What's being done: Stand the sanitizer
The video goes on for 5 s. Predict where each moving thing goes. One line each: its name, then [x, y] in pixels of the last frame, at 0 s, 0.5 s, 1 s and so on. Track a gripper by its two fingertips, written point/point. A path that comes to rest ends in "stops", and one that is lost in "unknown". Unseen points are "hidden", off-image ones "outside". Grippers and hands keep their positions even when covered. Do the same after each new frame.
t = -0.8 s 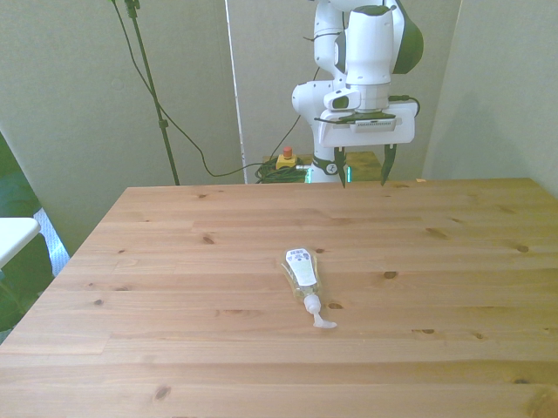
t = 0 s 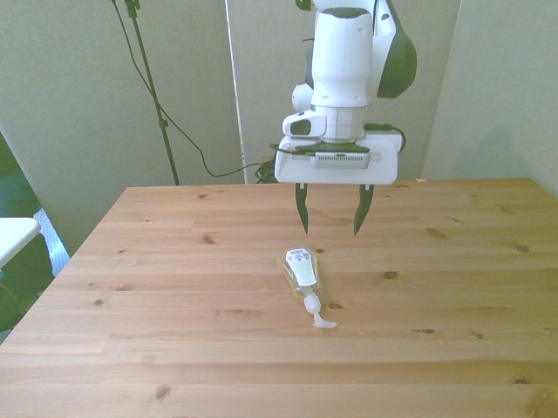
clear sanitizer pump bottle: [305, 284] [305, 284] [305, 284] [304, 285] [305, 285] [316, 286] [332, 290] [336, 296] [329, 301] stops
robot gripper: [307, 233]/[355, 235] [301, 284]/[352, 285] [298, 305]/[345, 306] [297, 322]/[336, 323] [301, 326]/[326, 328] [308, 326]/[320, 327] [316, 292]/[327, 294] [320, 269]/[330, 272] [317, 266]/[327, 271] [316, 265]/[327, 270] [314, 260]/[335, 270]

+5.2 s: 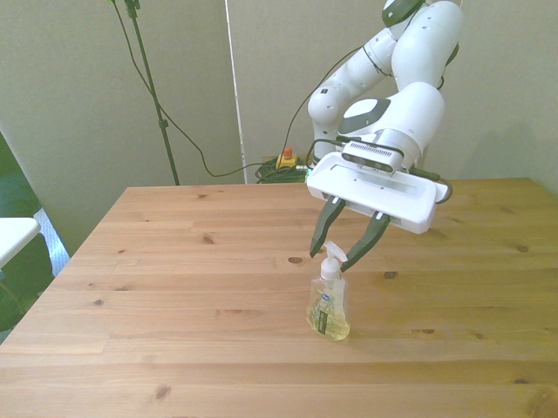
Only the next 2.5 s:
robot gripper: [311, 257]/[341, 271] [314, 242]/[364, 262] [331, 239]/[384, 253] [361, 241]/[411, 247] [395, 245]/[440, 243] [386, 243]/[428, 238]

